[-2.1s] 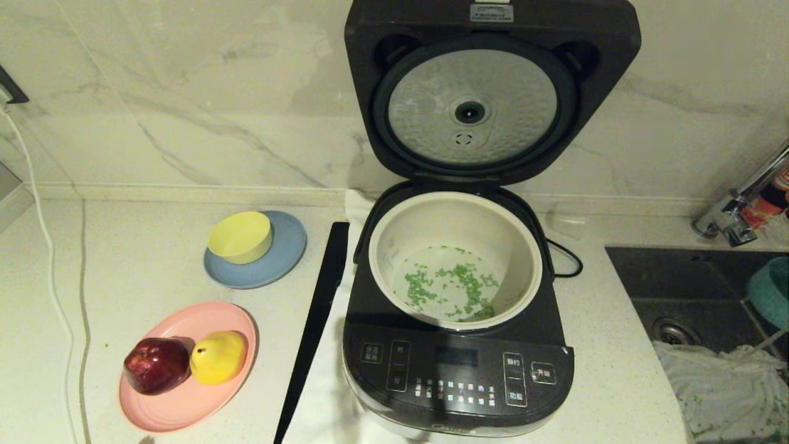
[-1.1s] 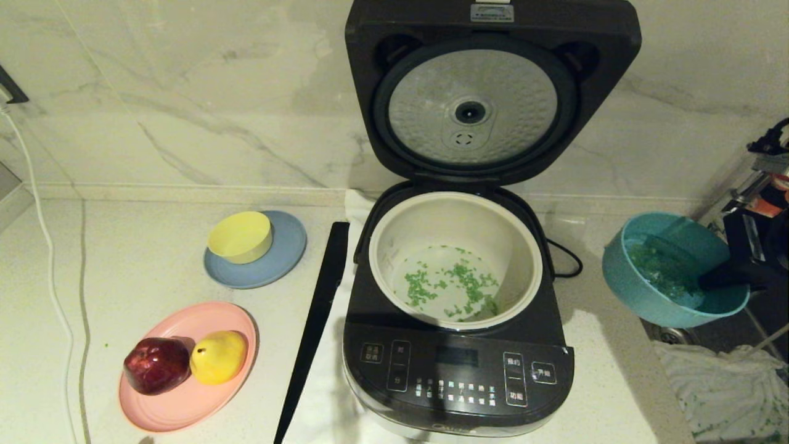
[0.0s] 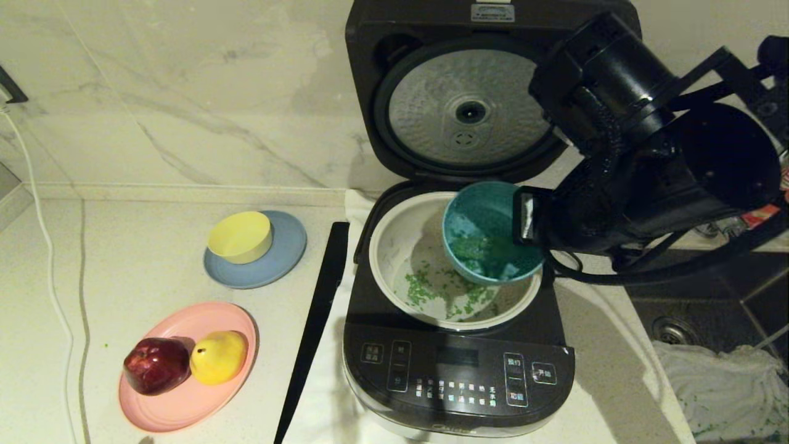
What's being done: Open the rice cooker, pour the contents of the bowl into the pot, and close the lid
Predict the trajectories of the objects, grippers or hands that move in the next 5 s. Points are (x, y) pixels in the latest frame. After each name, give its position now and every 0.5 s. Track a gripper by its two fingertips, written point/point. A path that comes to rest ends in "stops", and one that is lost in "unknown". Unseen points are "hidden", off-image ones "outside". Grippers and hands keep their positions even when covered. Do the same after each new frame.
teal bowl: (496, 233) (474, 210) (452, 211) (451, 197) (449, 212) (447, 230) (442, 240) (446, 227) (450, 222) (464, 205) (462, 211)
robot's right gripper: (524, 241)/(527, 242) (506, 213)/(508, 213) (484, 211)/(486, 212) (482, 191)/(485, 191) (485, 207)/(488, 207) (479, 226)/(482, 226) (476, 229)/(479, 229) (482, 220)/(484, 220) (485, 212)/(488, 212) (498, 199)/(500, 199) (495, 202)/(498, 202)

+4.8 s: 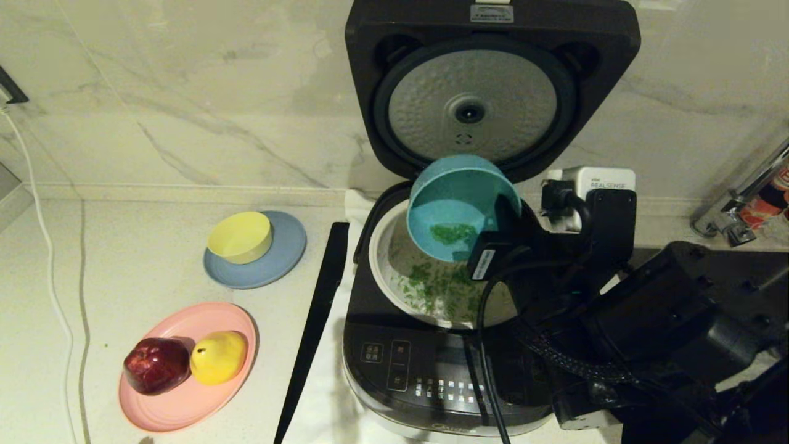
teal bowl: (465, 208) (458, 214) (468, 205) (480, 194) (536, 243) (641, 251) (726, 254) (784, 257) hidden hidden hidden
robot's right gripper: (496, 201)/(499, 201) (489, 207)/(492, 207) (506, 173)/(509, 173) (506, 183)/(509, 183) (557, 247)/(560, 247) (647, 276)/(649, 276) (744, 268)/(746, 270) outside outside outside outside

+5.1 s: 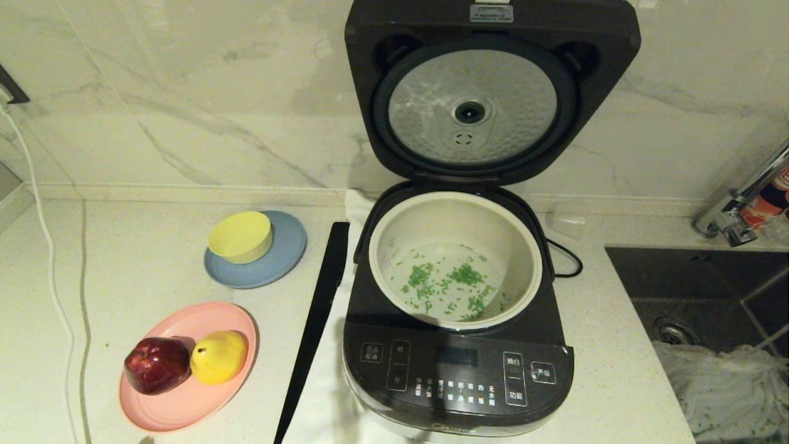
teal bowl: hidden hidden hidden hidden hidden hidden hidden (745, 276) (681, 257) (613, 236) (545, 215)
robot's right gripper: outside outside outside outside outside outside outside (767, 301)/(769, 303) (720, 263)/(722, 264) (658, 238)/(661, 238) (569, 218)/(572, 218)

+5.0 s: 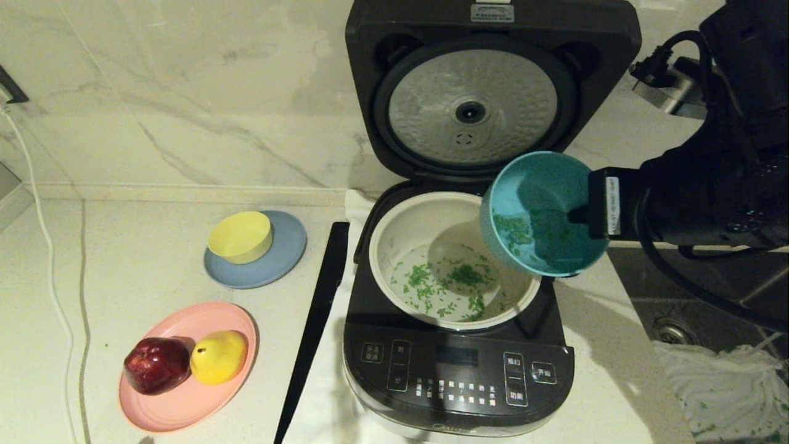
teal bowl: (545, 215) (500, 216) (471, 221) (460, 223) (451, 250) (444, 260) (444, 263) (446, 264) (447, 258) (448, 251) (449, 244)
robot's right gripper: (569, 218)/(572, 218) (525, 214)/(528, 215) (498, 221)/(501, 222) (489, 214)/(491, 214) (481, 237)/(484, 237) (471, 252)/(474, 251) (473, 251)/(475, 251) (475, 253)/(478, 252) (483, 235)/(486, 235) stops

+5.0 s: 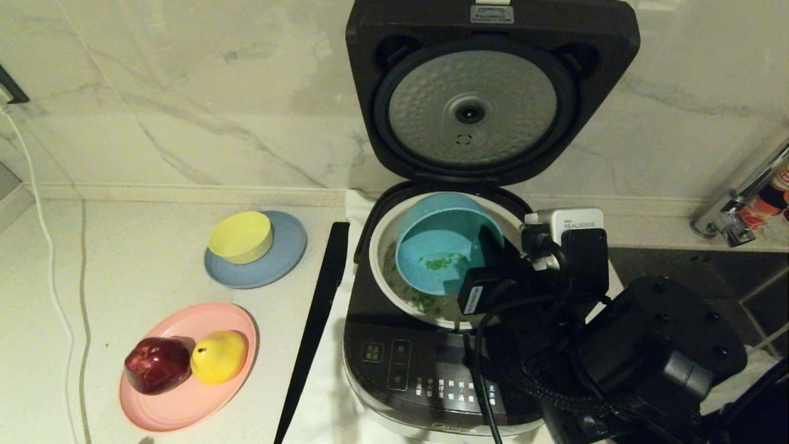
teal bowl: (449, 244) (443, 240) (444, 243) (444, 250) (444, 259) (446, 264) (448, 264) (452, 260) (462, 238) (472, 212) (482, 190)
robot's right gripper: (480, 233)/(482, 233) (474, 226)/(476, 226) (474, 227)/(477, 226) (476, 233)/(478, 232) (474, 238)/(477, 238) (475, 245)/(478, 244) (478, 240)/(480, 239) (482, 238)/(485, 237) (494, 216)/(497, 215) (505, 195)/(507, 194) (521, 170)/(525, 169)

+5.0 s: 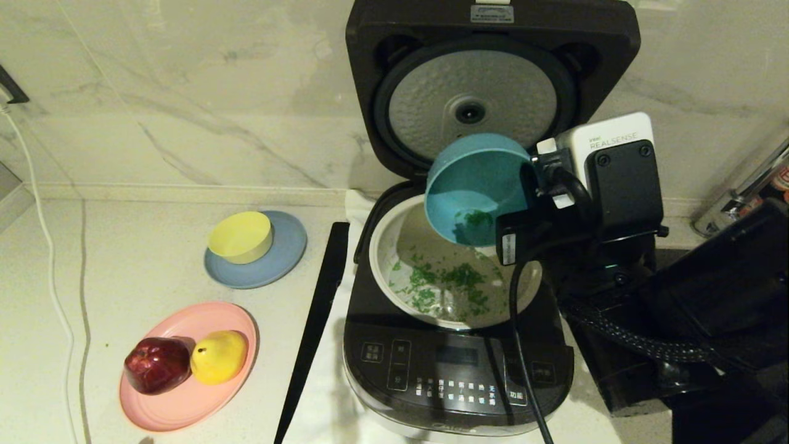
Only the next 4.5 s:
teal bowl: (482, 190) (511, 217) (573, 268) (602, 329) (626, 392) (614, 415) (603, 413) stops
robot's right gripper: (521, 170)/(525, 169) (542, 190)/(545, 189) (592, 244)/(595, 244) (687, 327)/(690, 327) (666, 406)/(669, 406) (634, 424)/(637, 425) (630, 429)/(632, 429) (611, 415)/(641, 425) (634, 369)/(687, 394) (748, 343)/(749, 343)

